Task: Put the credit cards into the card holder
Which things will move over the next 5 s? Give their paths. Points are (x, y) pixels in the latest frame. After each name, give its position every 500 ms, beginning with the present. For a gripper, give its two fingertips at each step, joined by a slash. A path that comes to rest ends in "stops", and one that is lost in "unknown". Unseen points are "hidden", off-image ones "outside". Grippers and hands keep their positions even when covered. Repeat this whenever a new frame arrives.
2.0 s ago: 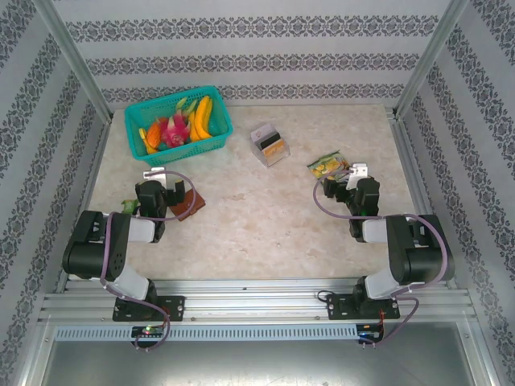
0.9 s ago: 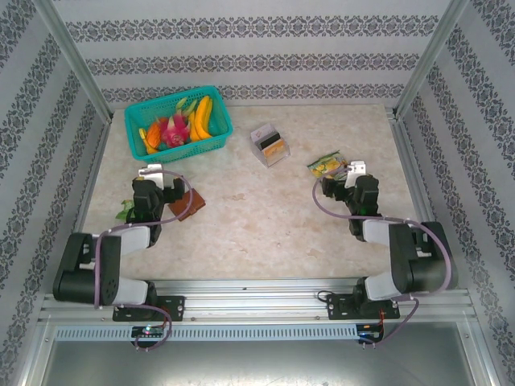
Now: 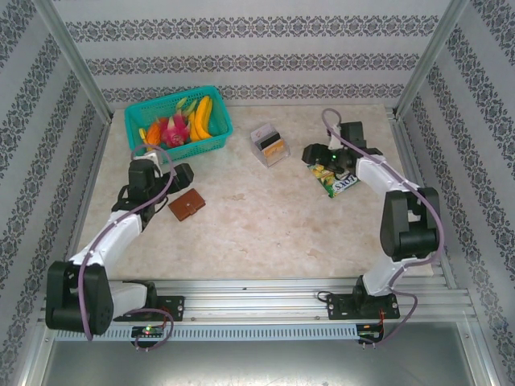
brown leather card holder: (187, 204) (187, 204) (187, 204) (187, 204) (193, 208) (210, 221) (218, 228) (219, 229) (229, 229) (237, 225) (239, 224)
clear plastic card box: (270, 146) (270, 146) (269, 146) (263, 152) (256, 158) stops
pale pink credit card: (262, 133) (262, 133) (262, 135) (262, 140) (262, 145) stops
robot's left gripper: (164, 178)/(188, 169) (189, 175)/(213, 169) (177, 181)/(203, 174) (171, 193)/(197, 186) (181, 197)/(203, 190) (200, 210)/(215, 203) (200, 223)/(216, 214) (204, 229)/(215, 223) (215, 232)/(223, 229) (227, 228)/(229, 227) (229, 225)/(230, 225)
robot's right gripper: (306, 157)/(323, 163) (278, 129)/(296, 134) (266, 130)/(283, 138) (259, 155)/(276, 164) (257, 171)/(275, 178) (259, 188)/(277, 193) (245, 218)/(262, 220) (234, 221)/(240, 222) (235, 228)/(239, 228) (240, 226)/(246, 227) (237, 222)/(248, 222)

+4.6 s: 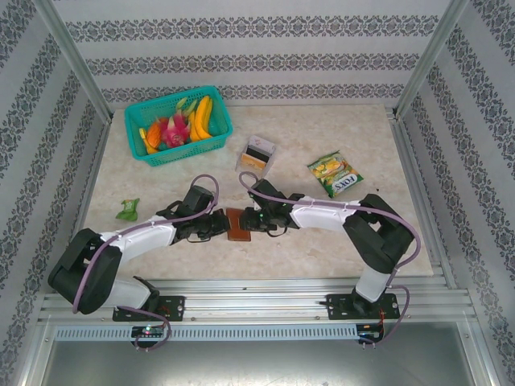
brown leather card holder: (238, 224) (239, 223) (239, 223) (240, 222) (239, 221) (242, 220) (242, 217) (243, 217) (248, 214) (255, 211) (257, 211)
robot's left gripper: (228, 227)/(229, 226) (229, 225)/(230, 225) (229, 224)/(229, 224) (230, 223)/(230, 223) (230, 223)/(230, 223) (225, 222)/(233, 220) (223, 216)/(238, 211) (222, 216)/(235, 212) (229, 220)/(231, 219) (241, 210)/(241, 210) (244, 211)/(245, 211)
robot's right gripper: (242, 225)/(249, 226) (237, 222)/(249, 222) (238, 223)/(245, 222) (244, 220)/(249, 219) (255, 220)/(262, 220) (256, 217)/(256, 217) (248, 206)/(248, 206) (266, 209)/(266, 209) (269, 210)/(269, 210) (280, 213)/(290, 215) (275, 200)/(279, 201)

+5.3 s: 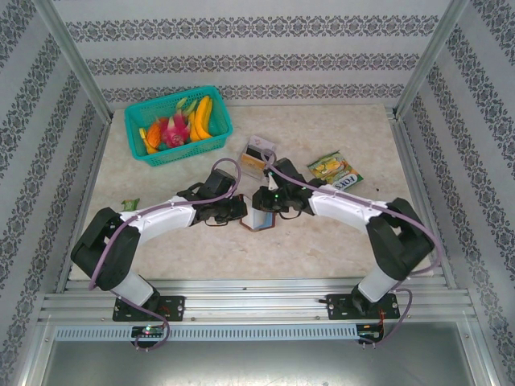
brown leather card holder: (257, 212) (257, 214) (257, 214) (256, 214) (255, 215) (255, 216) (255, 216) (255, 217) (255, 217) (249, 220) (248, 220)
robot's left gripper: (245, 212)/(246, 212) (243, 212)/(244, 212) (243, 213)/(243, 212) (241, 212)/(242, 212) (241, 213)/(241, 213) (239, 214)/(240, 214) (239, 216)/(239, 216) (239, 215)/(240, 215) (228, 212)/(236, 210) (200, 201)/(211, 197) (189, 204)/(201, 199)
robot's right gripper: (255, 204)/(258, 204) (268, 199)/(272, 199) (255, 211)/(256, 211) (274, 210)/(275, 210) (282, 218)/(283, 218) (284, 217)/(285, 218) (264, 197)/(267, 198) (256, 213)/(257, 213) (247, 216)/(259, 217) (239, 220)/(257, 217) (238, 222)/(258, 217)

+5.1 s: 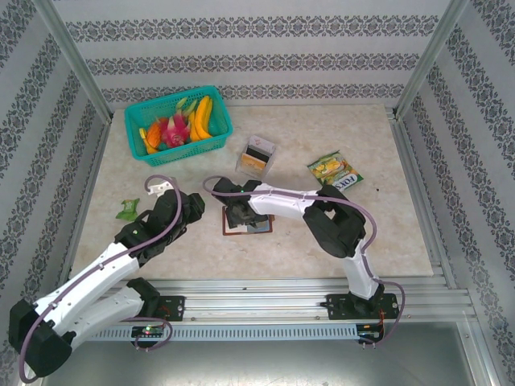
clear plastic card box: (256, 158) (256, 158) (256, 158) (257, 159) (264, 167) (273, 184) stops
pale pink credit card: (262, 146) (262, 146) (262, 146) (263, 147) (275, 160) (286, 177) stops
robot's left gripper: (186, 204)/(198, 199) (206, 189)/(220, 183) (233, 168)/(248, 159) (239, 167)/(252, 157) (247, 167)/(256, 160) (256, 184)/(264, 179) (253, 182)/(261, 178) (253, 186)/(262, 182) stops
robot's right gripper: (238, 220)/(258, 216) (251, 168)/(271, 167) (260, 136)/(277, 138) (253, 140)/(268, 144) (262, 155)/(276, 159) (275, 171)/(291, 175) (283, 170)/(302, 169) (282, 172)/(302, 169) (284, 176)/(302, 171) (287, 175)/(302, 170) (288, 174)/(299, 170)

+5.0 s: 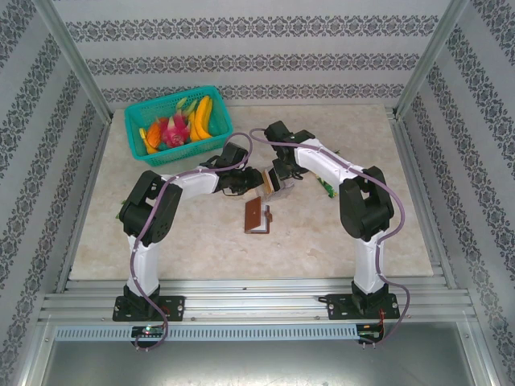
pale pink credit card: (286, 176) (285, 176) (285, 174) (284, 172) (289, 168) (290, 197) (291, 209) (279, 211) (265, 211) (270, 215) (272, 212)
robot's left gripper: (254, 186)/(261, 183) (254, 186)/(261, 183) (254, 186)/(261, 183) (254, 186)/(261, 183) (251, 184)/(260, 180) (245, 189)/(264, 185) (245, 211)/(269, 215) (246, 215)/(250, 216) (241, 214)/(241, 214) stops
robot's right gripper: (288, 174)/(299, 170) (290, 171)/(298, 168) (290, 170)/(294, 168) (287, 167)/(287, 167) (291, 164)/(291, 164) (297, 195)/(297, 195) (297, 210)/(297, 210) (289, 207)/(289, 207) (265, 213)/(265, 213) (269, 213)/(269, 213) (276, 214)/(276, 214)

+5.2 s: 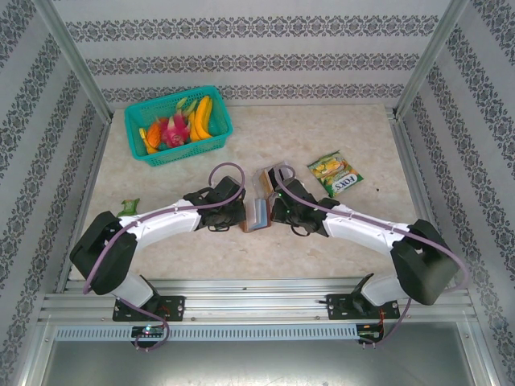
brown leather card holder: (256, 215) (256, 215) (257, 215) (257, 215) (251, 216) (249, 217) (249, 218) (250, 218) (247, 218) stops
pale pink credit card: (273, 209) (270, 209) (267, 209) (264, 208) (256, 212) stops
robot's left gripper: (239, 217)/(239, 216) (239, 217)/(239, 217) (239, 218)/(240, 217) (242, 218)/(242, 217) (236, 221)/(239, 219) (228, 215)/(233, 212) (234, 219)/(237, 218) (234, 221)/(236, 220) (232, 220)/(236, 219) (221, 223)/(230, 220) (222, 223)/(228, 221)
robot's right gripper: (277, 211)/(277, 211) (279, 208)/(279, 208) (275, 207)/(275, 207) (267, 210)/(267, 210) (258, 215)/(258, 215) stops

